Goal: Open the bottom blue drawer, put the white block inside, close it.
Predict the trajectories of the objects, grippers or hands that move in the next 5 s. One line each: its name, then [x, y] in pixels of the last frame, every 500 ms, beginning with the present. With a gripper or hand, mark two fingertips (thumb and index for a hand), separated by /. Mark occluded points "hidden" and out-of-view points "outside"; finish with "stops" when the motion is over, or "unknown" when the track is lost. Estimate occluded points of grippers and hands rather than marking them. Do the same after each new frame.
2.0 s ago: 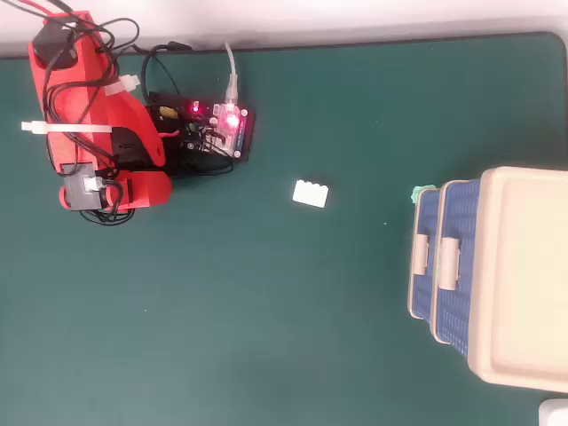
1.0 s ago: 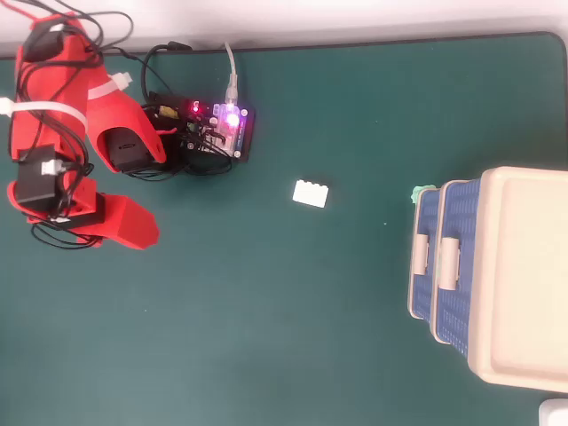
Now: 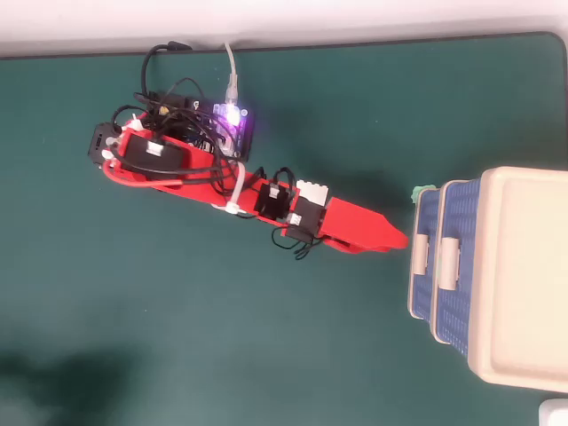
white block: [311, 193] [311, 193] [311, 193] [311, 193] [311, 193] [311, 193] [311, 193] [311, 193] [311, 193] [309, 190] [262, 178]
blue drawer with beige handle: [475, 258] [475, 258] [456, 256] [409, 251] [390, 249] stops
human hand: outside outside outside outside outside outside outside [6, 377]/[8, 343] [17, 373]/[16, 343] [22, 368]/[14, 348] outside
gripper: [403, 248]/[412, 241] [422, 251]/[428, 247] [435, 251]/[438, 250] [353, 238]/[355, 238] [309, 228]/[316, 226] [303, 229]/[321, 204] [328, 210]/[335, 181] [320, 210]/[329, 184] [316, 210]/[324, 186] [318, 198]/[324, 185] [274, 186]/[281, 170]

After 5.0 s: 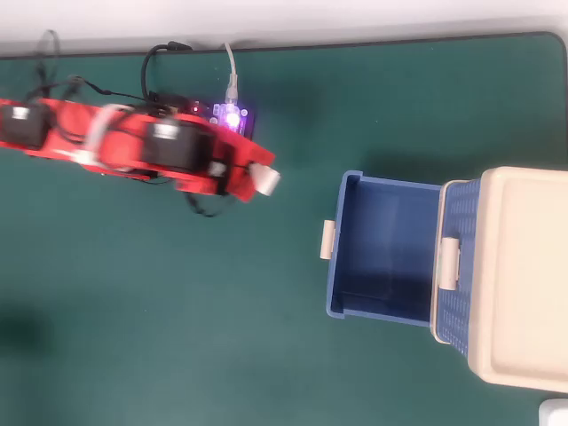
white block: [262, 178] [363, 193] [365, 250] [368, 248] hidden [362, 245] [389, 247] [430, 251] hidden hidden hidden
blue drawer with beige handle: [390, 249] [390, 249] [390, 249] [390, 249] [390, 249] [390, 249] [417, 253] [464, 258] [475, 258] stops
gripper: [274, 186]/[281, 170] [387, 183]/[404, 170] [392, 242]/[410, 239] [377, 249]/[408, 244] [320, 248]/[353, 244] [234, 227]/[265, 226] [323, 251]/[352, 249] [412, 252]/[440, 246] [423, 247]/[452, 239] [324, 283]/[356, 284] [149, 215]/[179, 214]

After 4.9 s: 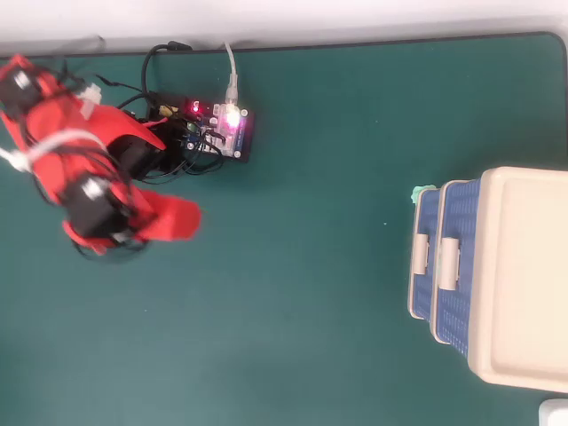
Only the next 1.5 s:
gripper: [169, 234]/[200, 234] [149, 209]/[176, 205] [125, 203]/[152, 200] [126, 202]/[152, 200]

